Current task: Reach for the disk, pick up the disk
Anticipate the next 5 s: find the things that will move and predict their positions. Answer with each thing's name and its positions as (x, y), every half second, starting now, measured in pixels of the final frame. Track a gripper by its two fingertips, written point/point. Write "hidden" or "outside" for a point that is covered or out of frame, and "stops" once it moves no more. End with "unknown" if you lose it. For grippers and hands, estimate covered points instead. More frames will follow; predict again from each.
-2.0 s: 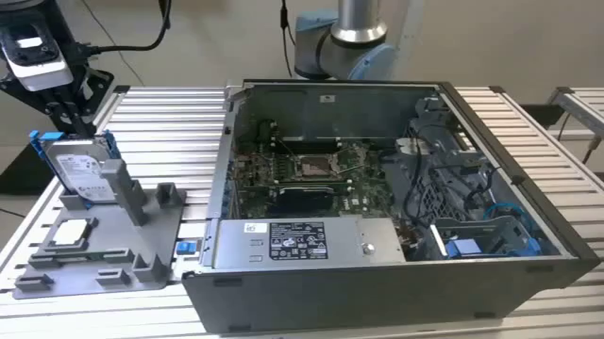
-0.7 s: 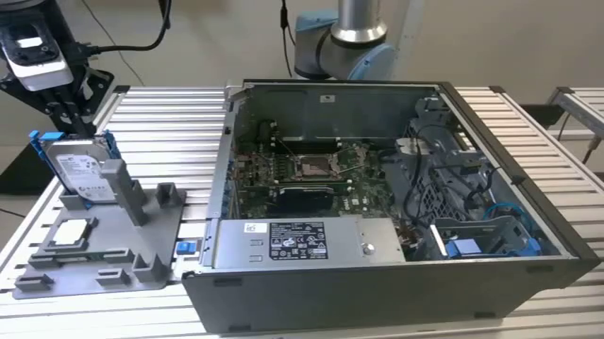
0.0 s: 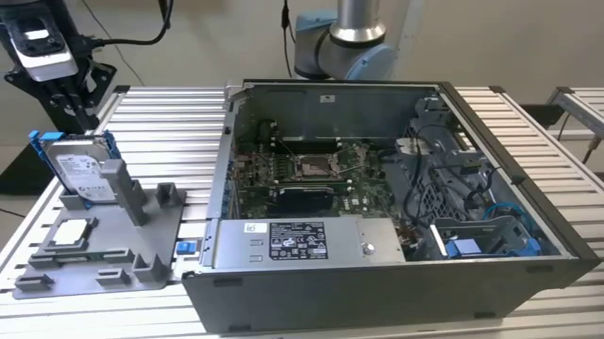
gripper: (93, 128)/(93, 128) (85, 123)/(85, 123) (69, 123)/(69, 123) (54, 124)/(54, 124) (45, 125)/(45, 125) (42, 131)/(42, 131) (46, 133)/(46, 133) stops

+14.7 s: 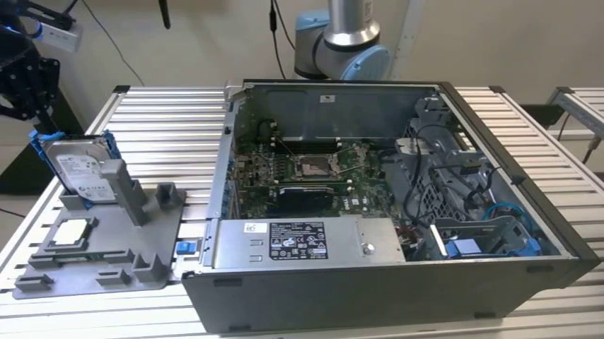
gripper: (50, 134)/(50, 134) (54, 129)/(54, 129) (51, 128)/(51, 128) (49, 129)/(49, 129) (48, 130)/(48, 130) (47, 132)/(47, 132) (48, 132)/(48, 132) (60, 109)/(24, 143) stops

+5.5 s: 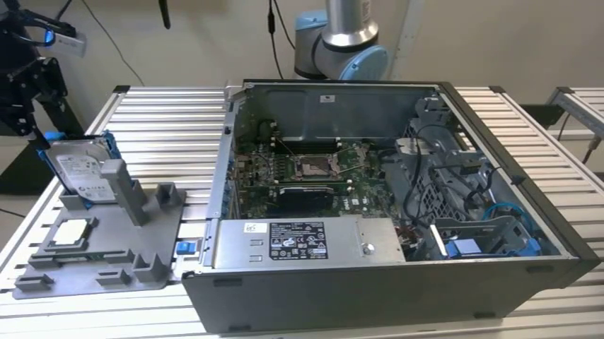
gripper: (66, 116)/(33, 151) (68, 121)/(37, 156) (71, 125)/(41, 160) (74, 129)/(45, 164) (76, 133)/(49, 168) (77, 137)/(53, 172) (79, 141)/(56, 177) (81, 144)/(58, 179) (82, 145)/(59, 180) (82, 146)/(59, 181) (75, 168)/(75, 168)

